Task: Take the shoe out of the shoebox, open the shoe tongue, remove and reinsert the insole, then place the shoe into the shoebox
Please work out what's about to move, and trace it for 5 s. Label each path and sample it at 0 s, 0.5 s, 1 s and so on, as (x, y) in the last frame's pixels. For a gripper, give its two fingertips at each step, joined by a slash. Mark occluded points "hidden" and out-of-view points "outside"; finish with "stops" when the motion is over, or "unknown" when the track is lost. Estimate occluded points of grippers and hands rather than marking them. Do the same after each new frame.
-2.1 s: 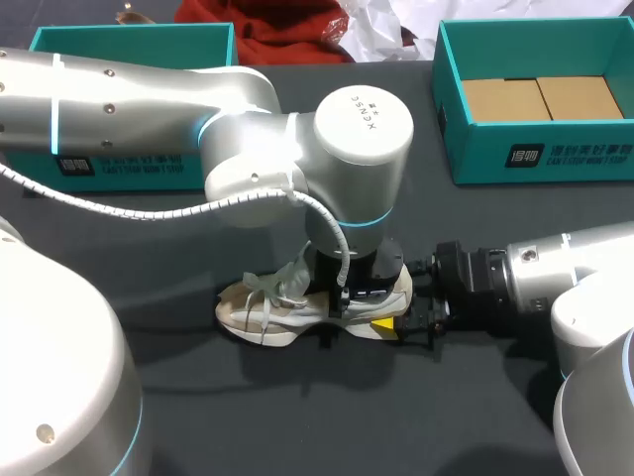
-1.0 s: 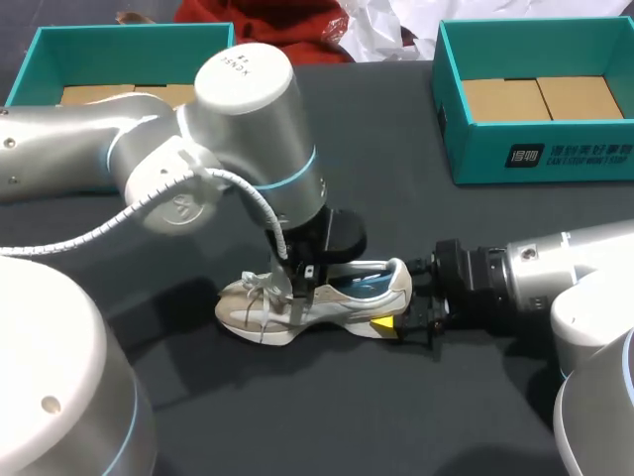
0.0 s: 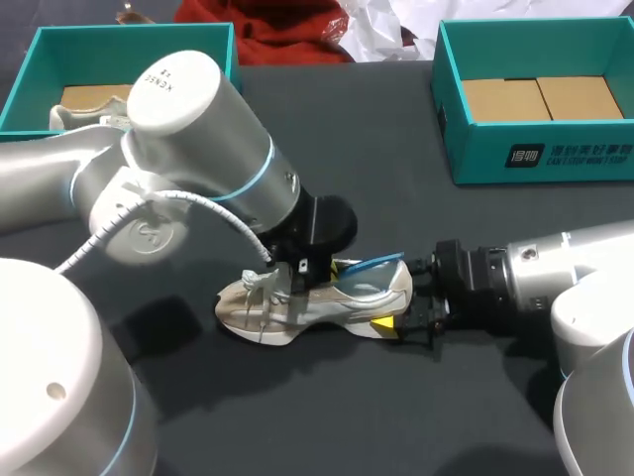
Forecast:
blue and black insole: (321, 286) (327, 283) (327, 283) (328, 284) (328, 284) (329, 283) (333, 280) (345, 273) (369, 259) (390, 235) (383, 227)
robot's left gripper: (331, 280)/(330, 282) (346, 267)/(347, 282) (352, 256)/(354, 281) (358, 263)/(363, 292) (367, 264)/(373, 291) (365, 267)/(373, 291) (373, 268)/(374, 271) (386, 261)/(387, 263) (412, 251)/(413, 254) (439, 233)/(439, 235) (431, 226)/(431, 228)

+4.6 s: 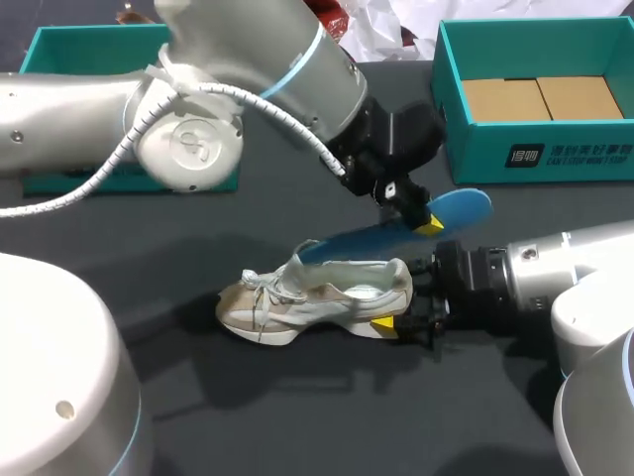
blue and black insole: (394, 230) (380, 226) (365, 223) (363, 212) (372, 213) (366, 198) (347, 200) (327, 205) (313, 205) stops
robot's left gripper: (437, 229)/(437, 231) (434, 224)/(434, 226) (419, 203)/(419, 206) (402, 190)/(402, 193) (404, 190)/(405, 193) (385, 165)/(385, 168) (355, 161)/(355, 164) (333, 169)/(333, 171) (322, 166)/(322, 168) stops
robot's right gripper: (373, 325)/(374, 285) (373, 325)/(374, 285) (373, 325)/(374, 285) (373, 325)/(374, 285) (373, 325)/(374, 285) (373, 325)/(374, 285) (373, 325)/(374, 285) (373, 325)/(374, 285) (373, 325)/(374, 285) (375, 325)/(377, 281) (389, 324)/(393, 279)

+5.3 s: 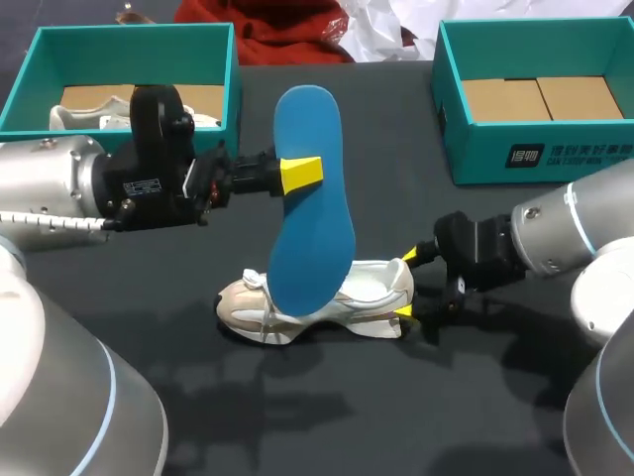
white and beige sneaker: (315, 301) (315, 301) (315, 301) (315, 301) (315, 301) (315, 301) (315, 301) (315, 301) (316, 301) (319, 292) (330, 282)
robot's right gripper: (397, 316)/(401, 271) (401, 303)/(408, 258) (400, 298)/(405, 249) (389, 292)/(389, 243) (373, 280)/(371, 231) (355, 285)/(351, 237) (349, 294)/(345, 249) (344, 295)/(340, 258) (336, 284)/(336, 278) (343, 281)/(343, 279) (356, 269)/(357, 267)

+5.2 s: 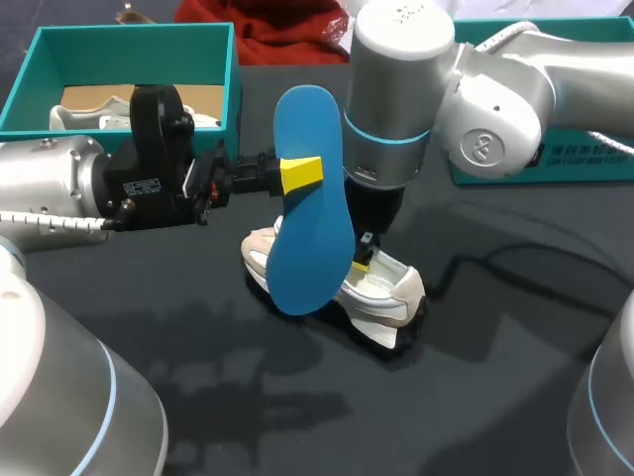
white and beige sneaker: (334, 282) (340, 276) (346, 276) (350, 280) (351, 285) stops
blue and black insole: (312, 204) (312, 204) (312, 204) (312, 204) (312, 204) (312, 204) (312, 204) (312, 204) (302, 188) (285, 162) (279, 148)
robot's left gripper: (321, 165)/(321, 167) (321, 165)/(321, 167) (321, 165)/(321, 167) (321, 165)/(321, 167) (321, 165)/(321, 167) (321, 165)/(321, 167) (321, 165)/(321, 167) (321, 165)/(321, 167) (321, 165)/(321, 167) (302, 134)/(303, 138) (294, 131)/(294, 135)
robot's right gripper: (359, 270)/(360, 269) (364, 266)/(366, 265) (369, 270)/(371, 270) (376, 280)/(379, 279) (375, 289)/(377, 289) (374, 298)/(376, 298) (353, 288)/(387, 285) (368, 277)/(413, 272) (382, 237)/(420, 248) (397, 223)/(427, 243) (398, 202)/(422, 228)

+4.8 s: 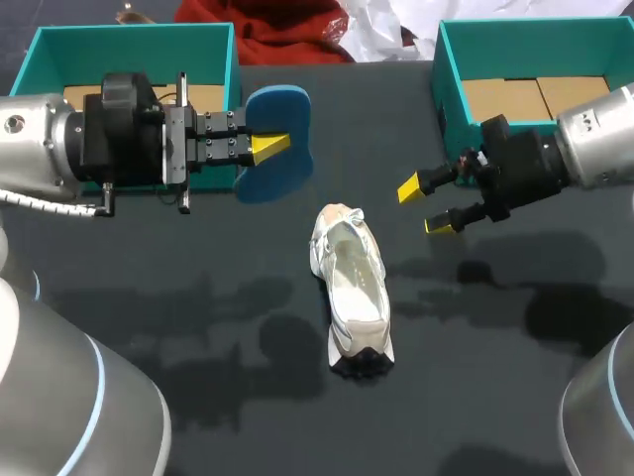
blue and black insole: (275, 146) (285, 151) (294, 156) (297, 160) (309, 173) (322, 169) (333, 161) (339, 159) (342, 157) (345, 152) (347, 154)
robot's left gripper: (289, 134)/(289, 138) (302, 145)/(302, 149) (310, 167)/(310, 171) (315, 191)/(314, 194) (330, 203)/(329, 204) (344, 207)/(343, 208) (356, 194)/(356, 196) (361, 192)/(360, 193) (367, 193)/(366, 194) stops
robot's right gripper: (399, 199)/(424, 226) (402, 189)/(422, 219) (402, 168)/(414, 203) (400, 152)/(408, 191) (398, 141)/(406, 182) (372, 136)/(384, 172) (359, 142)/(368, 177) (347, 153)/(351, 169) (341, 157)/(344, 167) (342, 164)/(343, 166) (343, 158)/(346, 171)

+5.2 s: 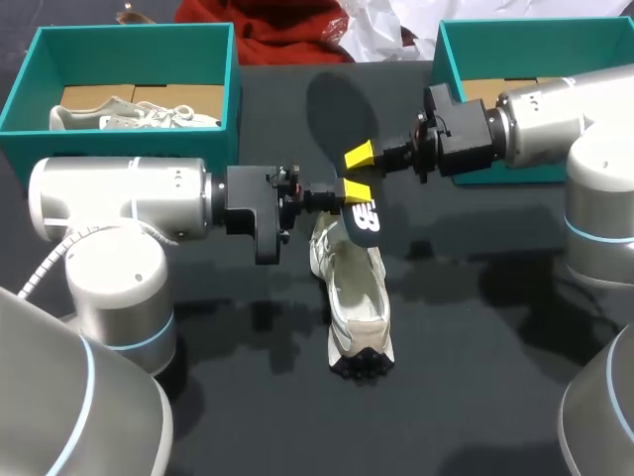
blue and black insole: (348, 156) (348, 162) (351, 174) (353, 187) (354, 195) stops
robot's left gripper: (369, 197)/(368, 199) (356, 185)/(352, 199) (317, 186)/(295, 205) (299, 140)/(268, 171) (305, 114)/(256, 144) (335, 72)/(279, 106) (368, 77)/(304, 96) (379, 88)/(313, 89) (381, 86)/(315, 84) (348, 97)/(282, 105) (321, 84)/(259, 106)
robot's right gripper: (345, 163)/(346, 169) (344, 167)/(344, 169) (348, 178)/(348, 180) (347, 188)/(348, 190) (347, 201)/(347, 203) stops

